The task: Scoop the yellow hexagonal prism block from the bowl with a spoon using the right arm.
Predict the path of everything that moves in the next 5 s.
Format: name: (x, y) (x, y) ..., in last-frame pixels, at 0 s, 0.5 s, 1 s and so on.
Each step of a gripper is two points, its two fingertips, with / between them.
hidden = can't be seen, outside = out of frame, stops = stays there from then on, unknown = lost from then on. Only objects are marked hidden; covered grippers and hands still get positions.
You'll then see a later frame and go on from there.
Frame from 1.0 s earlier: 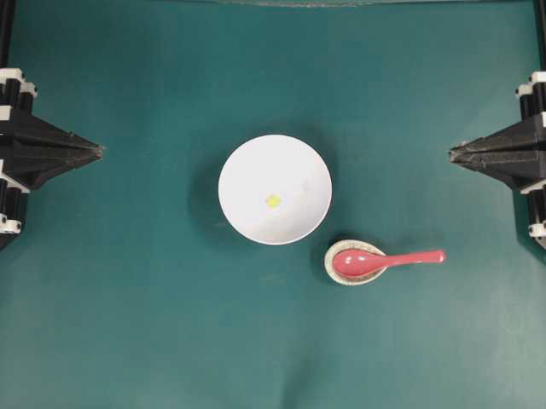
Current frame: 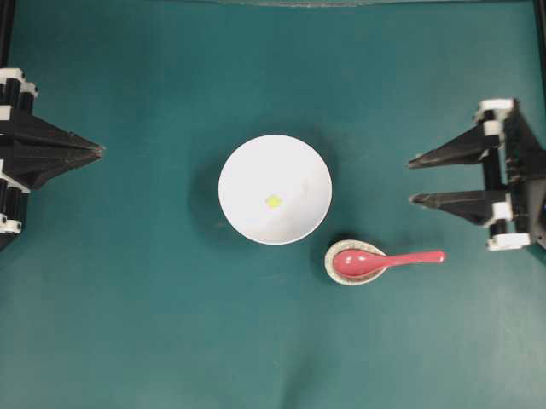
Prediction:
red spoon: (382, 261) (382, 261) (382, 261) (382, 261) (382, 261) (379, 260) (371, 257) (347, 228) (321, 198) (309, 194) (291, 190)
yellow hexagonal block: (273, 201) (273, 201) (273, 201) (273, 201) (273, 201) (273, 201) (273, 201) (273, 201) (274, 201) (272, 200) (257, 195)
robot's left gripper: (93, 151)/(93, 160) (98, 153)/(97, 162) (101, 154)/(100, 162) (102, 154)/(101, 163) (102, 154)/(101, 163) (103, 155)/(103, 164) (104, 156)/(103, 164) (104, 156)/(103, 164) (104, 156)/(104, 165) (107, 159)/(106, 167) (107, 159)/(107, 167)
robot's right gripper: (418, 213)/(412, 154) (394, 252)/(387, 201) (401, 282)/(394, 233) (409, 281)/(403, 234) (407, 285)/(401, 238) (405, 276)/(401, 248) (401, 277)/(397, 246) (375, 246)/(373, 214) (345, 205)/(347, 176) (323, 203)/(325, 175) (301, 198)/(304, 170)

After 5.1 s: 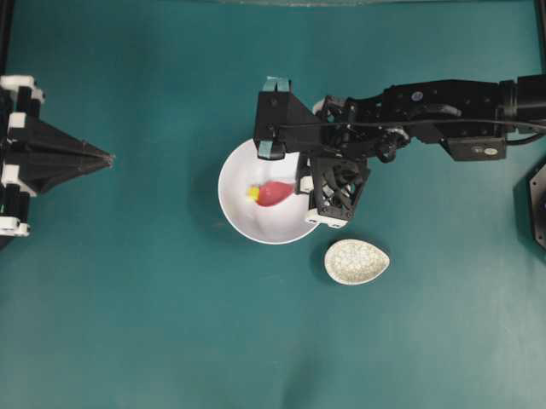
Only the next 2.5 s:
red spoon: (287, 189) (269, 184) (260, 177) (264, 177) (282, 172) (303, 164)
yellow hexagonal block: (253, 193) (238, 186) (229, 179) (231, 178) (244, 171) (267, 162)
robot's right gripper: (297, 198)/(300, 170) (282, 192)/(284, 164) (273, 185)/(276, 156) (279, 189)/(281, 160) (309, 187)/(311, 153) (331, 182)/(332, 146)

